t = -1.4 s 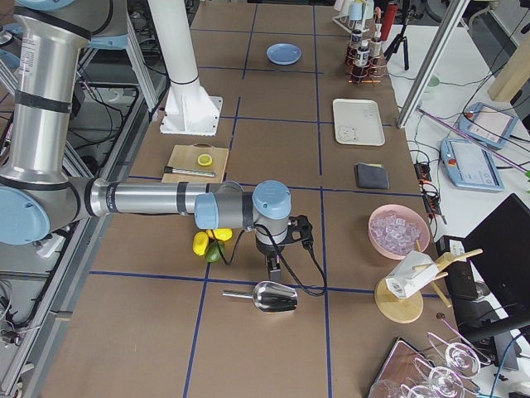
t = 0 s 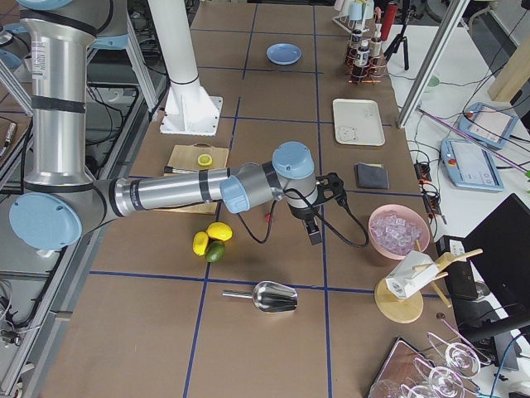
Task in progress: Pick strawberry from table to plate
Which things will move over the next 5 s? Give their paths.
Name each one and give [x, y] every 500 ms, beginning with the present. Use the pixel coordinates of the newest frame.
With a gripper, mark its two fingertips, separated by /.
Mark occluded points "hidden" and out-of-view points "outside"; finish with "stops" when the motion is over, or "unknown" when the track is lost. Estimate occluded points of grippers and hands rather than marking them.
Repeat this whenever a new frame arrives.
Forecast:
blue plate: [284, 54] [284, 54] [284, 54] [285, 55] [291, 62] [297, 70] [285, 100] [281, 111] [278, 114] stops
right gripper: [317, 244]/[313, 238] [316, 243]/[312, 237] [314, 242]/[312, 236] [313, 241]/[311, 235] [313, 241]/[311, 235] [313, 241]/[311, 235] [312, 242]/[311, 236] [312, 242]/[310, 236] [312, 241]/[310, 236] [311, 230]/[309, 224] [309, 209]/[306, 203]
left gripper: outside outside outside [290, 49]/[289, 45] [296, 54]/[295, 50] [303, 59]/[302, 55] [292, 89]/[291, 85] [288, 98]/[288, 93] [286, 101]/[289, 95] outside outside

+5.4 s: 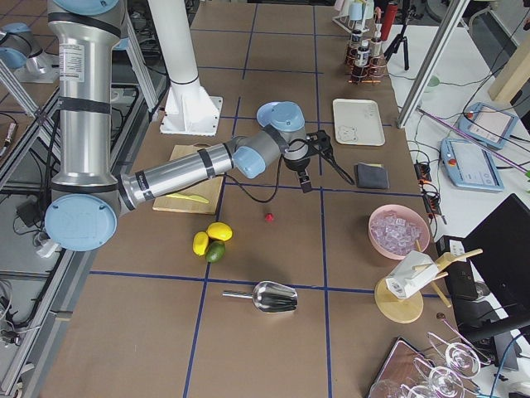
small red strawberry: [268, 217] [268, 217] [268, 217] [268, 217] [268, 217] [269, 213] [274, 189] [280, 165] [278, 134] [277, 110] [277, 113]
right gripper: [308, 192]/[305, 187] [296, 196]/[293, 190] [285, 199]/[282, 193] [280, 207]/[276, 200] [277, 216]/[273, 209] [276, 219]/[271, 212] [279, 194]/[275, 188] [282, 169]/[280, 164] [280, 137]/[278, 132] [278, 112]/[277, 108] [281, 114]/[279, 109]

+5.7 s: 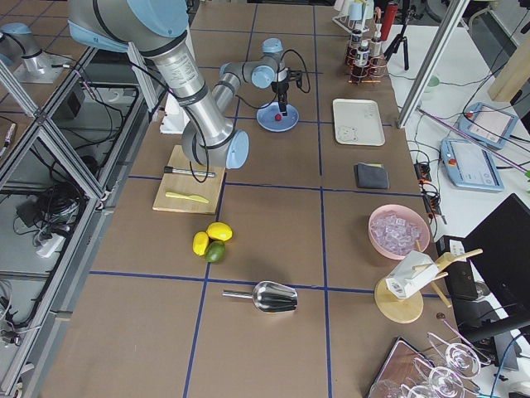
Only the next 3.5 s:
right gripper: [284, 115]/[282, 110] [310, 137]/[308, 132] [332, 182]/[329, 177] [339, 268]/[335, 262] [315, 291]/[311, 283] [300, 303]/[297, 295] [297, 305]/[294, 296] [296, 305]/[293, 297]

